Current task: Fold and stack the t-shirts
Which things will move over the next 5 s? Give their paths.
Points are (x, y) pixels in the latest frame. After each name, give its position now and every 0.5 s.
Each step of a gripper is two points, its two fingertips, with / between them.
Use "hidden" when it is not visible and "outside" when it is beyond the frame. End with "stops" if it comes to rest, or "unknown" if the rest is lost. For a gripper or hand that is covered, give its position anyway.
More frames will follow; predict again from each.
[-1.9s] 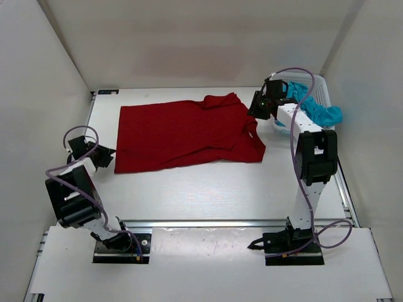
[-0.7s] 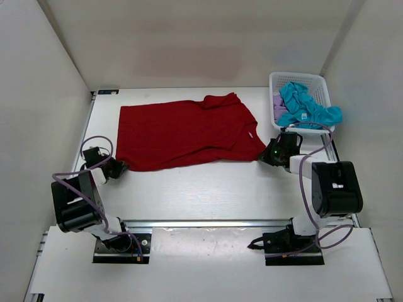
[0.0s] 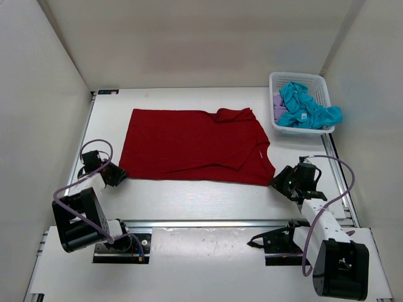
red t-shirt: (197, 146) (197, 146) (197, 146) (197, 146) (197, 146) (197, 146) (195, 156) stops
robot's left gripper: (124, 176)/(127, 173) (149, 153)/(154, 150) (186, 180)/(191, 179) (187, 177)/(191, 177) (186, 174)/(189, 173) (188, 172)/(191, 171) (181, 186)/(184, 185) (176, 148)/(179, 147) (175, 159)/(177, 157) (174, 159)/(177, 157) (171, 156)/(173, 154)
robot's right gripper: (270, 182)/(273, 184) (250, 166)/(251, 167) (235, 167)/(241, 169) (233, 160)/(234, 160) (216, 137)/(223, 137) (236, 173)/(237, 173) (238, 183)/(242, 183) (243, 120)/(244, 120) (247, 123)/(255, 124) (247, 120)/(253, 121) (242, 115)/(243, 115)

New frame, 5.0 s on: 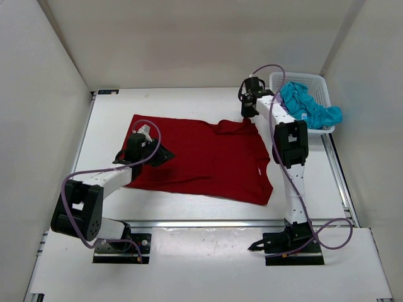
robot's left gripper: (171, 157)/(174, 155) (159, 145)/(161, 142) (139, 126)/(141, 123) (133, 123)/(137, 119) (132, 121)/(136, 117) (131, 120)/(135, 117) (129, 122)/(132, 118) (126, 112)/(132, 107) (131, 116)/(136, 113) (134, 115)/(134, 115) (130, 104)/(130, 104)
robot's right gripper: (244, 117)/(245, 117) (246, 110)/(248, 111) (248, 111)/(252, 112) (251, 123)/(257, 124) (249, 122)/(255, 123) (250, 123)/(255, 125) (248, 115)/(249, 115) (249, 116)/(250, 116) (248, 121)/(249, 122) (249, 125)/(251, 126) (252, 139)/(253, 140)

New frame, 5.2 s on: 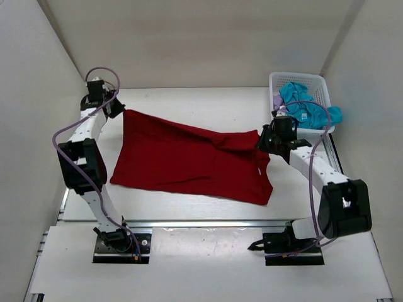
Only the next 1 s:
red t-shirt: (191, 160) (194, 167) (195, 170)
robot's left gripper: (123, 109)/(123, 109) (118, 133)/(118, 133) (110, 147)/(114, 143)
robot's right gripper: (256, 145)/(257, 146) (261, 159)/(262, 160) (262, 184)/(264, 185)

